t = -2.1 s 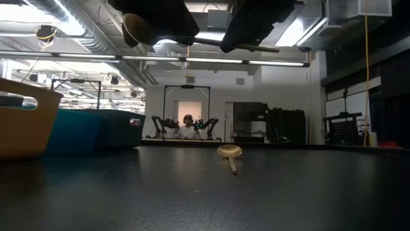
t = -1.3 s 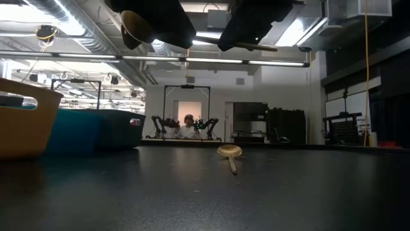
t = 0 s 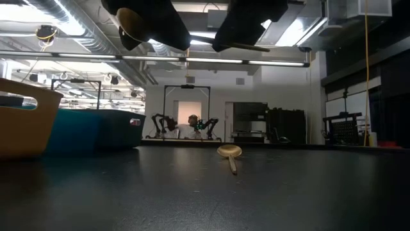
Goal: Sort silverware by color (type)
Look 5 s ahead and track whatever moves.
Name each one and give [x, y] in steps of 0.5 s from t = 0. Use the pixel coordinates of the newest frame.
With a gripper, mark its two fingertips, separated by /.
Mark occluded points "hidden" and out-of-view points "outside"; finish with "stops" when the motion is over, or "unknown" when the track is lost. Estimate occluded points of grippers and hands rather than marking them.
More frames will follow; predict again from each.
gold spoon: [192, 37] [192, 37] [188, 19] [178, 4] [131, 20] [84, 35] [53, 46] hidden hidden hidden hidden
left gripper: [190, 39]/[186, 49] [190, 39]/[186, 49] [182, 21]/[178, 29] [169, 6]/[166, 13] [124, 20]/[121, 26] [80, 34]/[76, 40] [47, 52]/[44, 56] [39, 76]/[34, 80] [27, 103]/[22, 106] [20, 116]/[12, 118] [29, 107]/[17, 109]
right gripper: [213, 42]/[217, 51] [251, 29]/[254, 34] [266, 28]/[269, 32] [277, 28]/[280, 32] [272, 39]/[276, 43] [268, 49]/[271, 54] [265, 56]/[268, 61] stops

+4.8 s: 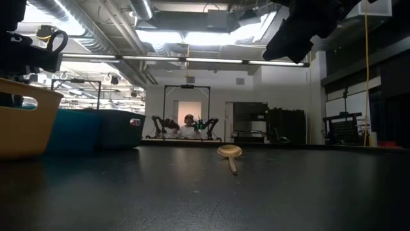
left gripper: [20, 116]/[6, 118] [46, 90]/[38, 90] [76, 64]/[71, 65] [97, 48]/[94, 52] [101, 46]/[98, 51] [103, 46]/[99, 51] [104, 45]/[100, 51] stops
right gripper: [264, 56]/[268, 61] [264, 56]/[268, 61] [264, 56]/[268, 61] [260, 57]/[264, 66] [252, 73]/[255, 83] [244, 106]/[242, 109] [236, 139]/[230, 136] [230, 158]/[221, 150] [226, 155]/[217, 147] [222, 152]/[213, 143] [225, 154]/[216, 148]

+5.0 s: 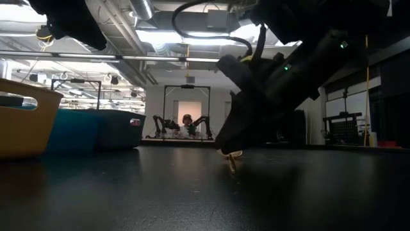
gold spoon: [231, 157] [231, 157] [231, 157] [231, 157] [232, 158] [233, 160] [274, 170] [300, 175] stops
left gripper: [106, 44]/[102, 50] [106, 44]/[102, 50] [106, 44]/[102, 50] [106, 44]/[102, 50] [106, 44]/[102, 50] [106, 44]/[102, 50] [106, 44]/[102, 50] [113, 35]/[109, 41] outside [189, 12]/[183, 13] [238, 26]/[231, 25]
right gripper: [225, 154]/[216, 148] [225, 153]/[215, 145] [231, 146]/[225, 141] [233, 150]/[225, 145] [234, 155]/[226, 150] [233, 158]/[224, 152] [244, 163]/[235, 159] [248, 138]/[240, 133] [267, 81]/[260, 72] [300, 51]/[292, 36] [307, 51]/[300, 35]

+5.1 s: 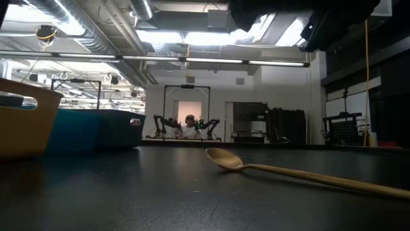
gold spoon: [300, 175] [300, 175] [299, 175] [298, 175] [291, 152] [274, 97] [257, 41] [247, 8] hidden hidden hidden
left gripper: [250, 30]/[243, 28] [290, 108]/[281, 114] [277, 133]/[273, 134] [263, 159]/[265, 153] [244, 156]/[250, 146] [217, 109]/[223, 100] [189, 62]/[196, 54] [173, 33]/[179, 26] outside outside outside
right gripper: [307, 51]/[301, 36] [307, 51]/[301, 36] [307, 51]/[301, 36] [307, 51]/[301, 36] [309, 51]/[302, 36] [312, 52]/[303, 37] [315, 52]/[304, 38] [320, 49]/[309, 36] [329, 41]/[321, 30] [341, 54]/[335, 44] [352, 86]/[346, 74]

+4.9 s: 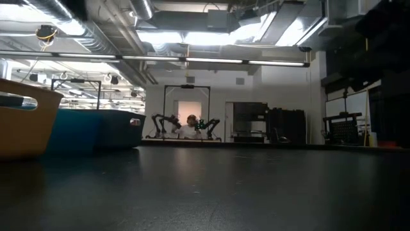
gold spoon: hidden [10, 62] [10, 77] [11, 79] hidden hidden hidden hidden hidden hidden hidden
left gripper: outside [42, 77]/[37, 76] [35, 84]/[30, 83] [29, 87]/[24, 87] [28, 86]/[22, 85] [50, 80]/[45, 77] [84, 72]/[82, 68] [119, 64]/[119, 58] [112, 53]/[112, 47] [106, 42]/[105, 37] [105, 46]/[103, 41]
right gripper: [356, 90]/[349, 78] [340, 69]/[334, 59] [340, 69]/[334, 59] [340, 69]/[334, 59] [340, 69]/[334, 59] [340, 65]/[336, 56] [341, 58]/[338, 51] [343, 51]/[340, 46] [344, 50]/[342, 44] [346, 49]/[343, 43] [347, 42]/[344, 36]

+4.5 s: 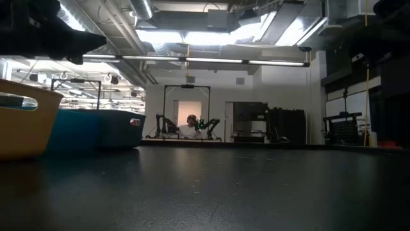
left gripper: [106, 42]/[105, 37] [105, 46]/[103, 41] [103, 49]/[102, 45] [107, 54]/[105, 51] [110, 59]/[109, 56] [112, 62]/[110, 59] stops
right gripper: [346, 49]/[343, 43] [347, 42]/[344, 36] [348, 34]/[346, 30] [346, 31]/[344, 27] [335, 54]/[334, 51] [327, 63]/[326, 59] [322, 67]/[322, 64] stops

